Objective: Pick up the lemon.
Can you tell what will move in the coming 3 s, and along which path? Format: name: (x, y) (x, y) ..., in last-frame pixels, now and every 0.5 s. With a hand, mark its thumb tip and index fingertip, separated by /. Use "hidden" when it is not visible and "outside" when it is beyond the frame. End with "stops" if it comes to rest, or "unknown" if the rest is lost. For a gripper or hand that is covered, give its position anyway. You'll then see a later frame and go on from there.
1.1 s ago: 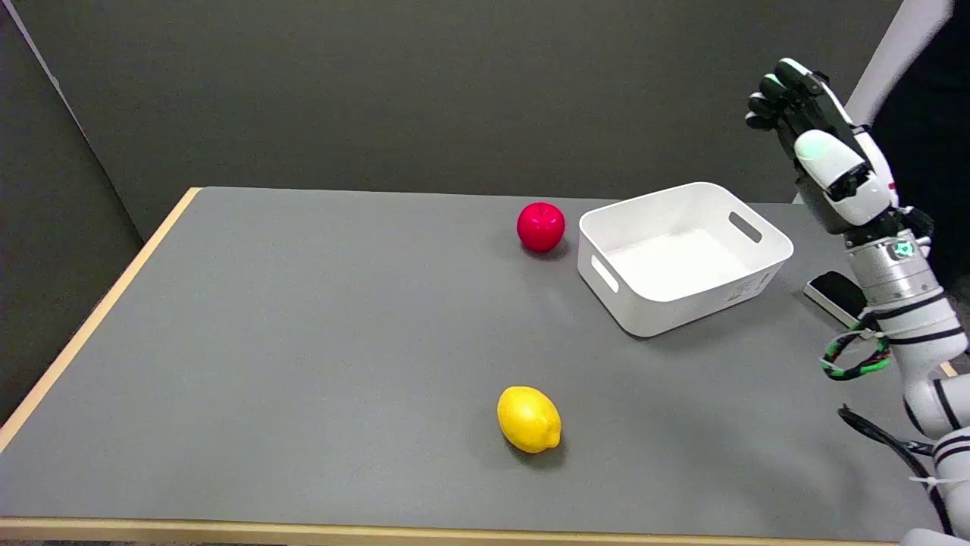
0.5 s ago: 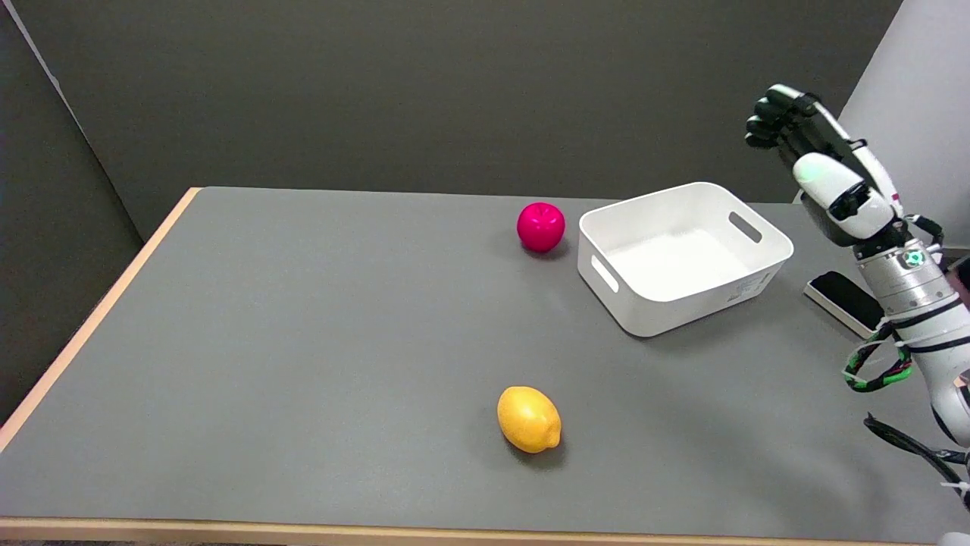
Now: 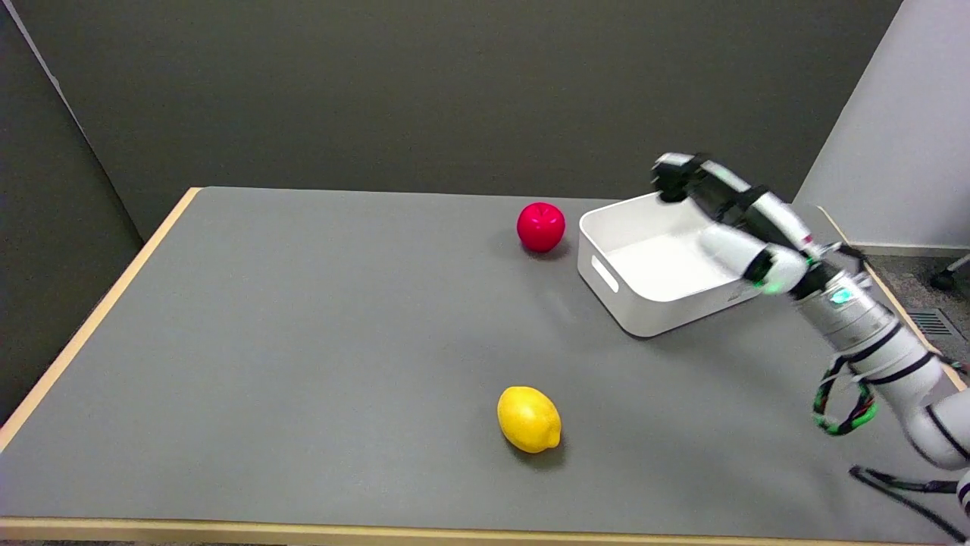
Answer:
white and black robot hand: (706, 238)/(658, 181) (584, 355)/(555, 266) (548, 398)/(523, 305) (519, 436)/(496, 341) (507, 455)/(485, 361) (518, 458)/(489, 377) (514, 481)/(495, 389)

